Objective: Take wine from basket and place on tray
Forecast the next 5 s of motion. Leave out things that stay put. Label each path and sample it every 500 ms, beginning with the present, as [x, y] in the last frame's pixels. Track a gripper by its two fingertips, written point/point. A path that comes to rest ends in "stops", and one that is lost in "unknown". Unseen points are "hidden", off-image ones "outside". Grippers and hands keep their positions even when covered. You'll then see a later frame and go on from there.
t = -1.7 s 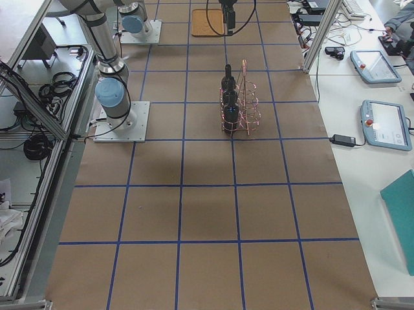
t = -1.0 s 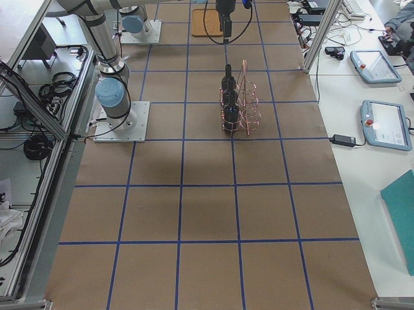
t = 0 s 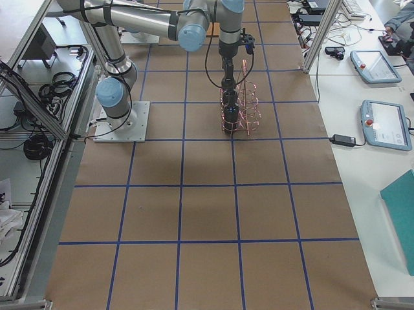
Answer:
dark wine bottle: [230, 101] [230, 101] [230, 101] [230, 101] [230, 101] [230, 96] [230, 86] [227, 74] [219, 59] [212, 45] [209, 42]
robot's right gripper: [225, 69]/[227, 83] [229, 74]/[231, 87] [232, 80]/[234, 91] [231, 82]/[232, 91] [230, 83]/[232, 91] [230, 85]/[231, 90] [233, 78]/[233, 83] [225, 47]/[226, 52] [213, 30]/[213, 35] [211, 23]/[210, 28] [211, 23]/[210, 27]

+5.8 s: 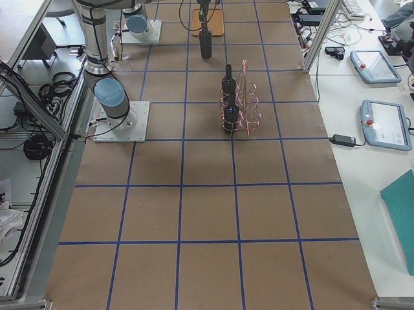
dark wine bottle: [206, 41] [200, 43] [194, 45] stops
robot's left gripper: outside outside outside outside outside outside outside outside outside/[196, 4] [192, 11]/[191, 19] [193, 19]/[192, 28]
robot's right gripper: [205, 24]/[204, 28] [201, 24]/[199, 28] [193, 29]/[191, 32] [193, 28]/[191, 31] [193, 28]/[191, 31] [194, 26]/[191, 32] [206, 15]/[204, 26] [217, 27]/[220, 39] [221, 34]/[225, 46] [221, 37]/[225, 49] [220, 38]/[224, 50]

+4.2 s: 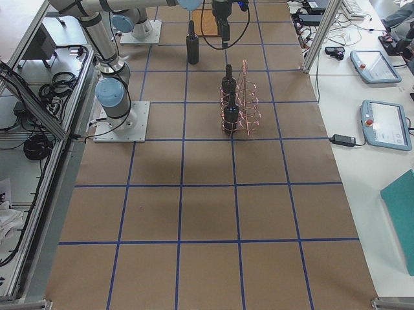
dark wine bottle: [193, 45] [193, 45] [193, 45] [193, 45] [193, 45] [193, 45] [194, 46] [195, 43] [200, 33] [204, 23] [209, 13]
robot's left gripper: [193, 2]/[193, 11] [192, 14]/[191, 23] [194, 21]/[192, 30] [195, 25]/[193, 34] [194, 29]/[192, 37] [194, 30]/[193, 36] [194, 32]/[193, 35] [195, 29]/[195, 32] [202, 17]/[201, 20] outside outside

